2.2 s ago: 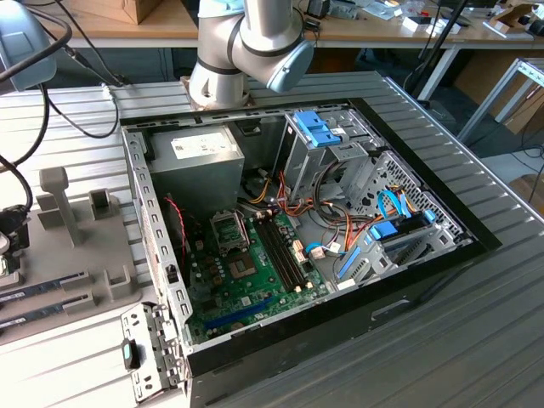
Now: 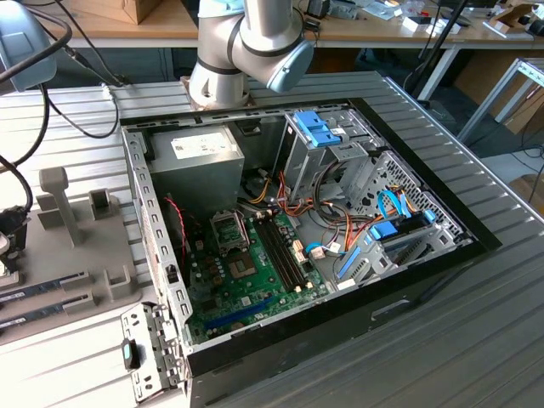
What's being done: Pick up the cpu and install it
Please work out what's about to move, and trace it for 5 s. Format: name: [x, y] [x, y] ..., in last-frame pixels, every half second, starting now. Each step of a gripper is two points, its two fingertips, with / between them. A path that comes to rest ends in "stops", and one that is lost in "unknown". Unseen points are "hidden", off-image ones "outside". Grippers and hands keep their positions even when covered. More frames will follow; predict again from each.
gripper: [10, 267]/outside [10, 267]/outside [10, 266]/outside [9, 265]/outside [8, 263]/outside [8, 262]/outside [7, 261]/outside [6, 260]/outside [5, 259]/outside stops

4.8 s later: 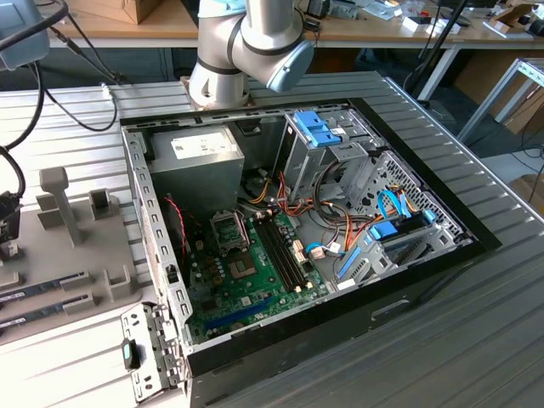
gripper: [4, 257]/outside [3, 255]/outside [1, 254]/outside outside outside outside outside outside outside outside outside

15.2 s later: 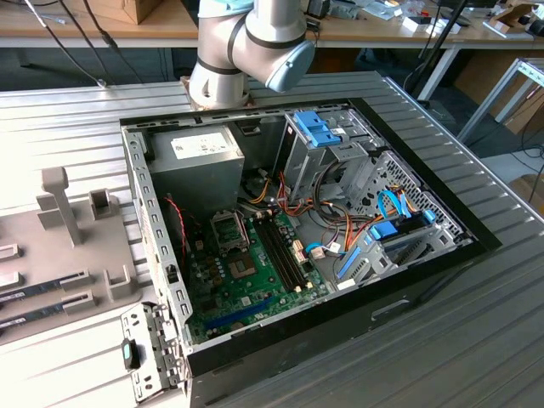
gripper: outside outside outside outside outside outside outside outside outside [11, 157]/outside [22, 156]/outside

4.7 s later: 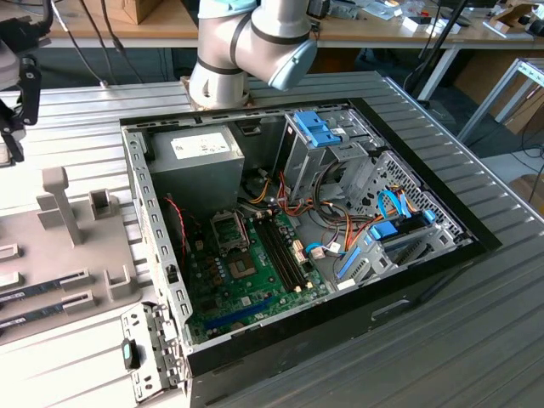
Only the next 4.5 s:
silver square CPU chip: [1, 156] [8, 154] [17, 154] [27, 153] [39, 151] [53, 149] [67, 148] [79, 147] [90, 145] [101, 144]
gripper: [16, 156]/outside [27, 155]/outside [39, 153]/outside [50, 152]/[8, 160] [60, 151]/[19, 158] [73, 150]/[33, 157] [86, 148]/[47, 155] [99, 146]/[61, 153] [110, 145]/[73, 152] [119, 144]/[82, 151]

